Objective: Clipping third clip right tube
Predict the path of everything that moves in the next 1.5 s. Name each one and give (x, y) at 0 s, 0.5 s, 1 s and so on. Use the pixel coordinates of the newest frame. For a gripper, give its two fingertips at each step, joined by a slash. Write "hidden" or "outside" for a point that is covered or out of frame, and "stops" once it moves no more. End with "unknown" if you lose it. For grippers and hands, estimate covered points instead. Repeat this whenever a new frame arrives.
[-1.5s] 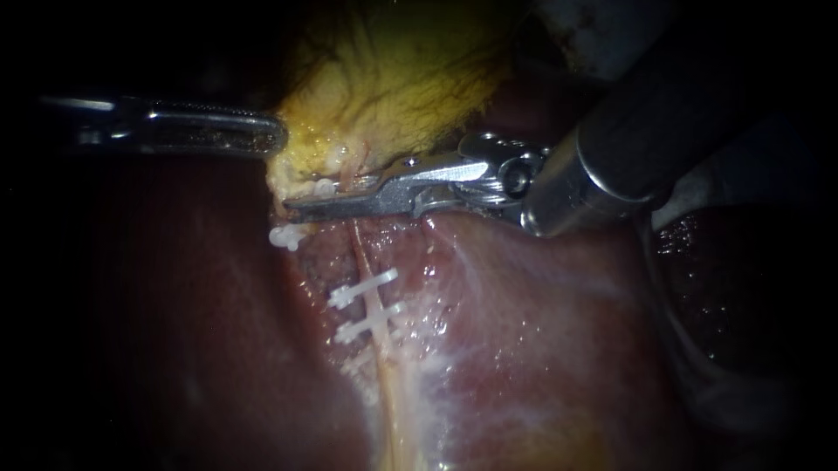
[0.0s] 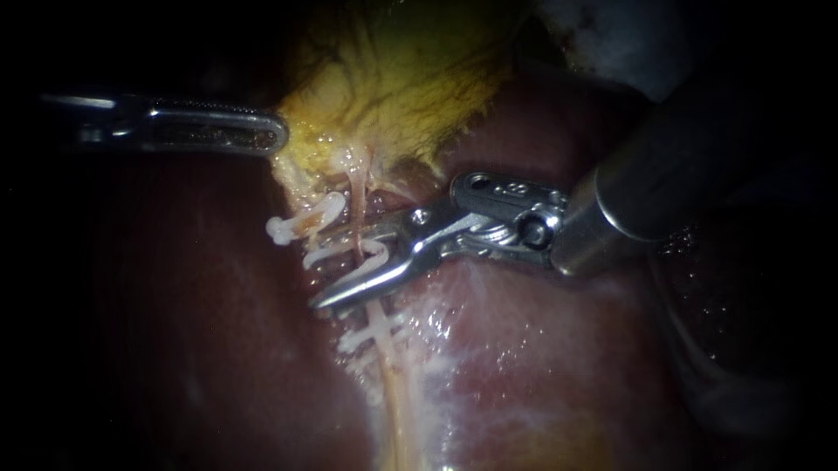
white surgical clip: (347, 266) (337, 246) (344, 217) (339, 212)
right gripper: (308, 250)/(312, 305) (289, 225)/(302, 282) (297, 204)/(302, 251) (294, 214)/(298, 233)

